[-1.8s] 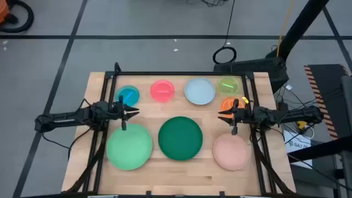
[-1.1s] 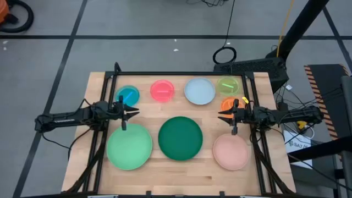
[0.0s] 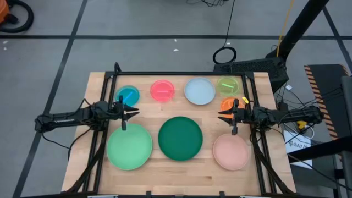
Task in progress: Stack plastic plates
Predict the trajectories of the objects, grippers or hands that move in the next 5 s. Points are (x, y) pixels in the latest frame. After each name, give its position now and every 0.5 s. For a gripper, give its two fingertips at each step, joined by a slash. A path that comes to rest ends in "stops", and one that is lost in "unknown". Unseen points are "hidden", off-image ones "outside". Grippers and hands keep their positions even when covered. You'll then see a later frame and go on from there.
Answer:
robot's left gripper: (139, 110)/(140, 113) (139, 110)/(140, 113) (139, 107)/(140, 110) (137, 103)/(138, 105) (134, 102)/(134, 104) (129, 92)/(129, 94) (134, 87)/(135, 90) (133, 89)/(134, 92) (133, 92)/(134, 95) (133, 93)/(134, 95) (132, 88)/(134, 91)
robot's right gripper: (218, 117)/(218, 113) (218, 117)/(218, 113) (218, 117)/(218, 113) (219, 110)/(219, 106) (211, 98)/(213, 95) (200, 93)/(201, 90) (182, 96)/(183, 92) (161, 107)/(162, 104) (149, 125)/(149, 121) (148, 126)/(149, 123) (143, 127)/(144, 123)

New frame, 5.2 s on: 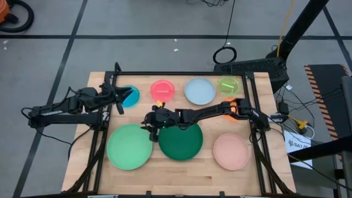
light green plate: (129, 146) (129, 146) (129, 146) (129, 146) (130, 146) (130, 146) (132, 146) (133, 147) (135, 148) stops

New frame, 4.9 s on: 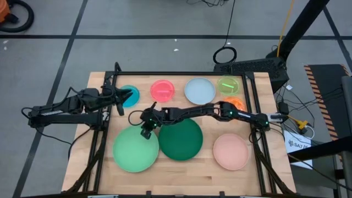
light green plate: (136, 148) (145, 147) (164, 148) (176, 142) (180, 136) (180, 134) (180, 137) stops
robot's left gripper: (132, 91)/(134, 93) (133, 91)/(134, 94) (133, 92)/(134, 95) (134, 92)/(135, 95) (139, 88)/(140, 91) (140, 85)/(141, 88) (140, 87)/(142, 89) (145, 87)/(146, 90) (150, 79)/(152, 82) (148, 73)/(150, 76) (145, 66)/(147, 69)
robot's right gripper: (141, 127)/(141, 127) (147, 124)/(147, 124) (161, 125)/(161, 124) (174, 120)/(174, 120) (184, 112)/(185, 112) (185, 112)/(185, 112) (185, 114)/(186, 111) (185, 108)/(187, 104) (198, 106)/(201, 103) (196, 100)/(198, 97) (199, 105)/(201, 102)

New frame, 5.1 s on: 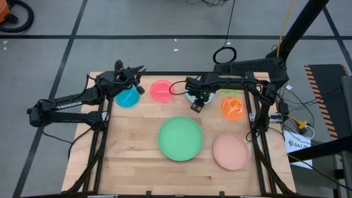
robot's right gripper: (200, 105)/(201, 102) (214, 124)/(217, 121) (210, 156)/(214, 155) (218, 164)/(222, 161) (215, 162)/(219, 160) (212, 160)/(215, 158) (212, 159)/(216, 157) (213, 159)/(217, 156) (213, 158)/(217, 155) (216, 158)/(217, 158) (222, 157)/(222, 157)

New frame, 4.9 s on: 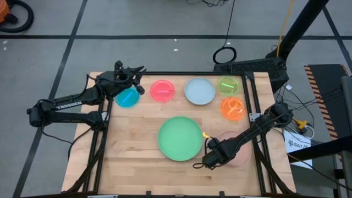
pale pink plate: (233, 148) (234, 144) (205, 133) (186, 129) (183, 134) stops
robot's left gripper: (144, 66)/(146, 69) (144, 66)/(146, 69) (144, 66)/(146, 69) (144, 67)/(147, 69) (144, 67)/(147, 69) (145, 67)/(147, 70) (150, 74)/(152, 76) (161, 85)/(162, 87) (163, 92)/(164, 94) stops
robot's right gripper: (221, 158)/(221, 157) (224, 153)/(224, 152) (209, 141)/(209, 141) (196, 140)/(196, 140) (197, 143)/(195, 141) (200, 139)/(197, 133) (198, 109)/(198, 105) (196, 94)/(197, 92) (200, 106)/(200, 101) (197, 107)/(197, 103) (196, 103)/(196, 103)

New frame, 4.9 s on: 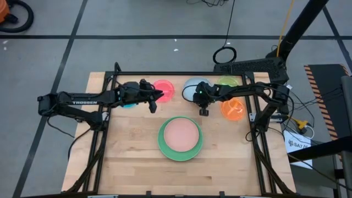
pale blue plate: (198, 90) (195, 96) (184, 122) (183, 126) (181, 131) (180, 134) stops
robot's right gripper: (196, 104)/(196, 103) (195, 109)/(195, 109) (192, 136)/(192, 136) (190, 143)/(189, 141) (190, 144)/(189, 140) (190, 143)/(190, 136) (198, 128)/(200, 123) (220, 115)/(225, 112) (220, 112)/(225, 108) (221, 113)/(225, 110) (221, 112)/(222, 111)

